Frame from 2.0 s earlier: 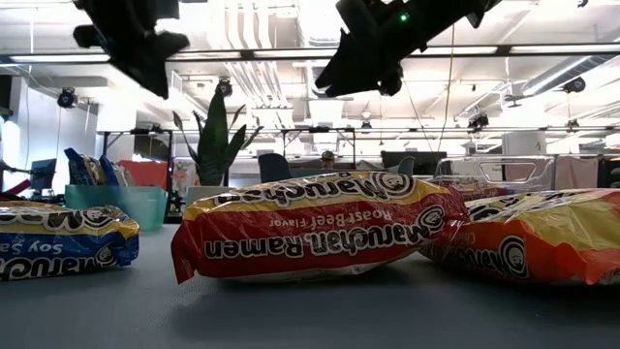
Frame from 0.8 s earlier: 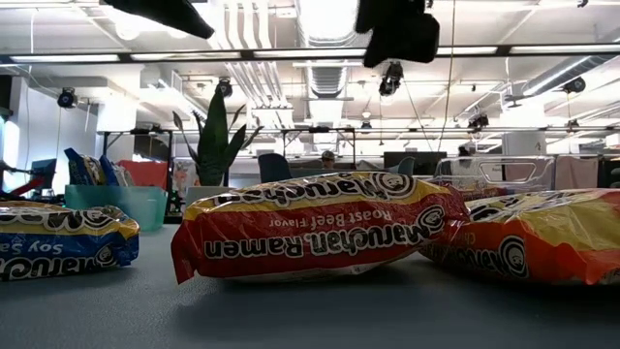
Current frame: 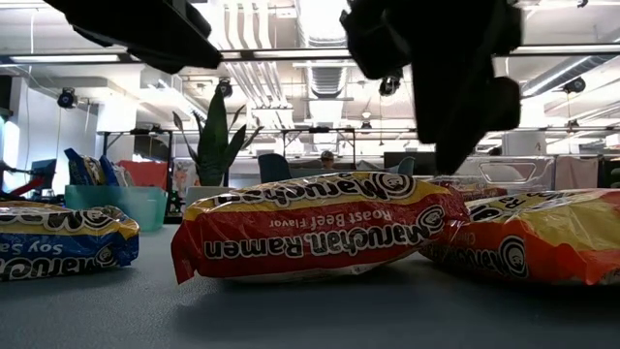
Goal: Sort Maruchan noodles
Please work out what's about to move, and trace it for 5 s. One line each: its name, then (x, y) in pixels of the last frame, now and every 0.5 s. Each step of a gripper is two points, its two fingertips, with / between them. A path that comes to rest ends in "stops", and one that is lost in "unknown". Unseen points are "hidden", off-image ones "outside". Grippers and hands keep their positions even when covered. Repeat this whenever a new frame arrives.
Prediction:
red roast beef ramen packet: (318, 227) (318, 227) (318, 227) (309, 225) (287, 220) (285, 221) (284, 221) (284, 220) (276, 217) (275, 213) (274, 211)
robot's left gripper: (215, 62)/(212, 60) (233, 110)/(233, 110) (244, 137)/(244, 137) (277, 163)/(277, 163) (273, 193)/(273, 193) (250, 175)/(250, 175) (236, 195)/(236, 195) (223, 213)/(223, 213) (221, 216)/(221, 216) (225, 212)/(225, 212) (227, 210)/(227, 210)
robot's right gripper: (431, 145)/(446, 171) (443, 124)/(447, 157) (413, 134)/(413, 135) (430, 141)/(439, 169) (428, 142)/(435, 185) (397, 138)/(411, 181) (356, 135)/(408, 189) (348, 172)/(405, 222) (318, 162)/(370, 216) (305, 162)/(346, 205) (305, 164)/(342, 203)

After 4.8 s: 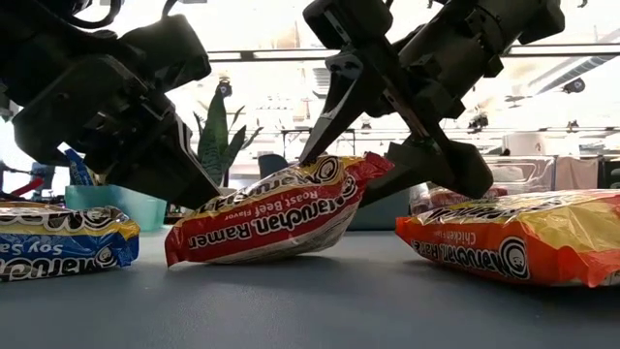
red roast beef ramen packet: (275, 211) (271, 210) (268, 210) (289, 195) (321, 137) (358, 89) (419, 83) (472, 116) (474, 139) (468, 158) (465, 170)
robot's left gripper: (227, 209)/(227, 209) (226, 211)/(226, 211) (230, 206)/(230, 206) (225, 169)/(225, 169) (220, 56)/(220, 56) (221, 11)/(221, 11) outside outside stops
robot's right gripper: (304, 163)/(343, 203) (314, 172)/(338, 198) (322, 180)/(331, 190) (335, 159)/(340, 166) (353, 102)/(355, 105) (369, 51)/(369, 51) (432, 60)/(432, 60) (471, 95)/(471, 95) (469, 117)/(469, 117) (460, 134)/(460, 134) (458, 148)/(458, 148)

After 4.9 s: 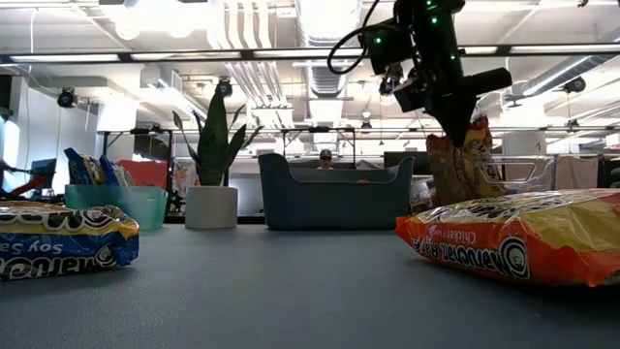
red roast beef ramen packet: (465, 168) (465, 178) (466, 185) (467, 186) stops
blue soy sauce ramen packet: (50, 241) (50, 241) (50, 241) (50, 241) (50, 241) (50, 241) (50, 241) (50, 241) (53, 242) (60, 243) (67, 243)
robot's left gripper: outside outside outside outside outside outside (69, 87)/(69, 87) (43, 160)/(28, 154) (76, 199)/(56, 194) (95, 225)/(83, 216) (96, 215)/(95, 214)
robot's right gripper: (459, 146)/(459, 146) (453, 151)/(451, 151) (452, 151)/(443, 150) (441, 130)/(436, 128) (410, 71)/(409, 72) (333, 5)/(333, 10) (315, 55)/(316, 61) (318, 68)/(320, 80) (319, 83)/(320, 94) (319, 104)/(320, 113) (319, 104)/(320, 113)

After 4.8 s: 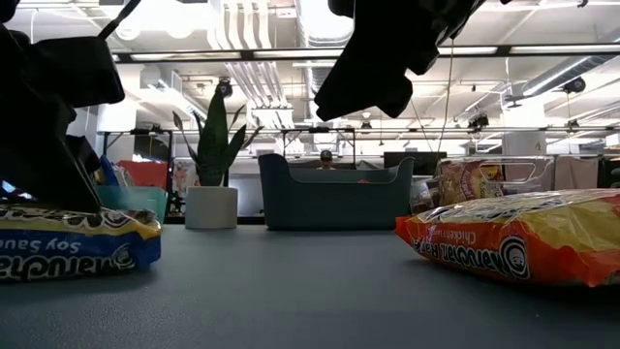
blue soy sauce ramen packet: (64, 243) (72, 242) (79, 241) (87, 239) (87, 239) (85, 240) (84, 240) (81, 231) (77, 218) (76, 216) (77, 221)
robot's left gripper: (97, 222)/(91, 218) (99, 198)/(99, 198) (142, 149)/(142, 149) (129, 144)/(129, 144) (29, 196)/(29, 196) (22, 241)/(22, 241) outside outside outside outside outside
robot's right gripper: (319, 104)/(320, 113) (319, 104)/(320, 113) (314, 100)/(316, 110) (232, 134)/(237, 146) (230, 143)/(237, 157) (229, 143)/(235, 154) (220, 128)/(242, 168) (194, 155)/(228, 203) (154, 176)/(196, 220) (147, 169)/(185, 211) (114, 185)/(156, 235)

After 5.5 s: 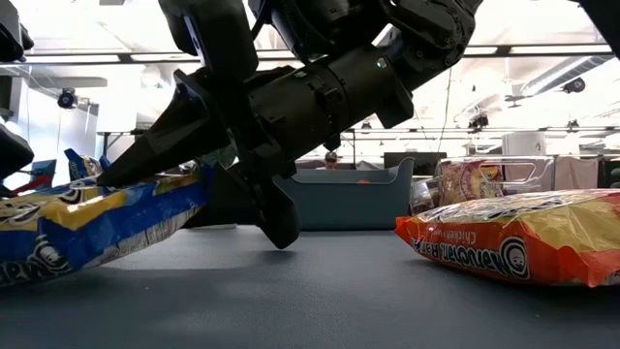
blue soy sauce ramen packet: (76, 227) (77, 227) (112, 184) (150, 234) (158, 244) (158, 244) (158, 244) (160, 243) (165, 241) stops
robot's left gripper: outside outside outside (128, 59)/(118, 40) (130, 178)/(124, 161) (154, 190)/(153, 175) (165, 121)/(163, 95) (142, 158)/(143, 134) (120, 197)/(131, 166) (93, 248)/(115, 206) (124, 256)/(136, 205)
robot's right gripper: (110, 185)/(139, 222) (111, 181)/(135, 217) (143, 84)/(158, 120) (220, 143)/(232, 163) (263, 179)/(267, 192) (256, 177)/(256, 178) (200, 178)/(200, 178) (216, 214)/(216, 214) (231, 230)/(231, 230) (238, 258)/(238, 258) (235, 255)/(235, 255)

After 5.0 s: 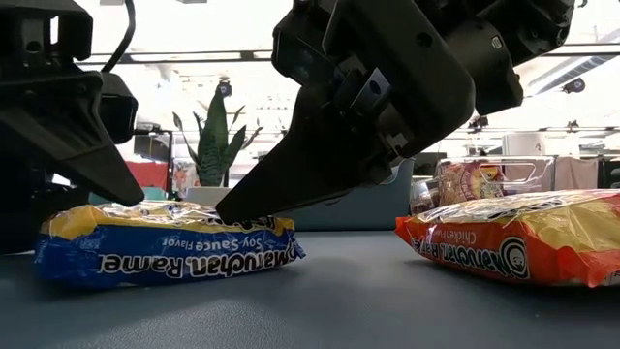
blue soy sauce ramen packet: (165, 245) (170, 240) (175, 201) (191, 124) (168, 114) (126, 115) (120, 122) (123, 123) (126, 126) (126, 138) (132, 146)
robot's left gripper: (124, 256)/(136, 205) (127, 243)/(134, 213) (128, 221)/(134, 190) (160, 105)/(162, 71) (137, 105)/(148, 97) (106, 98)/(120, 98) (103, 105)/(117, 107) (107, 106)/(121, 110) (113, 107)/(127, 110) (109, 122)/(123, 126) (113, 129)/(128, 132)
robot's right gripper: (235, 255)/(235, 255) (234, 231)/(234, 232) (261, 150)/(264, 162) (334, 94)/(336, 105) (353, 42)/(354, 52) (375, 78)/(376, 82) (379, 88)/(380, 90) stops

